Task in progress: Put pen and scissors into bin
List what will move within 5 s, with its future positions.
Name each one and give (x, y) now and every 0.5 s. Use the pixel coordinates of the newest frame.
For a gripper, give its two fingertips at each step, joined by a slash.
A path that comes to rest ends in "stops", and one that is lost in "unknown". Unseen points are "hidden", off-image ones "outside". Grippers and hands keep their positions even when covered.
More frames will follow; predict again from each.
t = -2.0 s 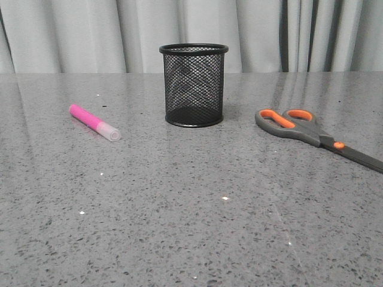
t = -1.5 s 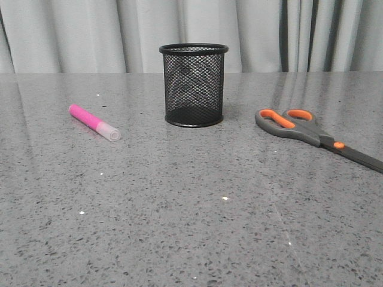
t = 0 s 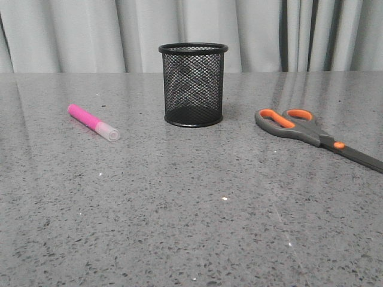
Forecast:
pink pen: (95, 123) (95, 123) (95, 123) (95, 123) (95, 123) (95, 122) (93, 122) hidden hidden (205, 0) (205, 0)
left gripper: outside outside (6, 48)/(30, 32) (32, 77)/(57, 63) (58, 107)/(85, 94) (75, 124)/(97, 115) (81, 123)/(98, 116) outside outside outside outside

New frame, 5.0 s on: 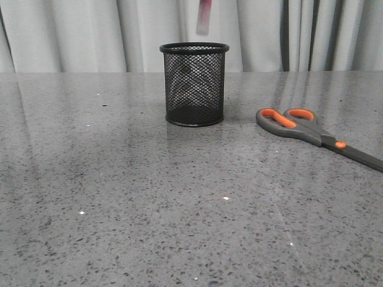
pink pen: (205, 0) (193, 6) (187, 60) (188, 74) stops
gray and orange scissors: (314, 135) (314, 135) (314, 135) (314, 135) (314, 135) (314, 135) (314, 135) (314, 135) (301, 124) (282, 111) hidden
left gripper: outside (194, 1)/(190, 2) (178, 1)/(172, 0) outside outside outside outside outside outside outside outside
right gripper: outside outside outside outside (349, 34)/(382, 39) (312, 107)/(346, 108) (298, 131)/(328, 127) (301, 140)/(323, 134) (288, 127)/(306, 123) (269, 110)/(285, 109) outside

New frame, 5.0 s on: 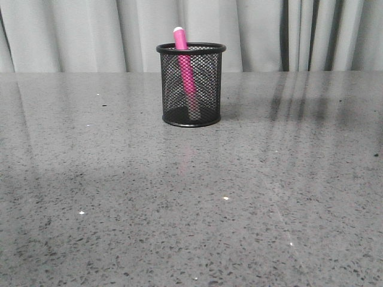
pink pen: (187, 74) (187, 74) (187, 74) (186, 72) (187, 65) (206, 71) stops
gray and orange scissors: hidden (222, 0) (207, 0) (199, 9) (185, 44) (177, 49) stops

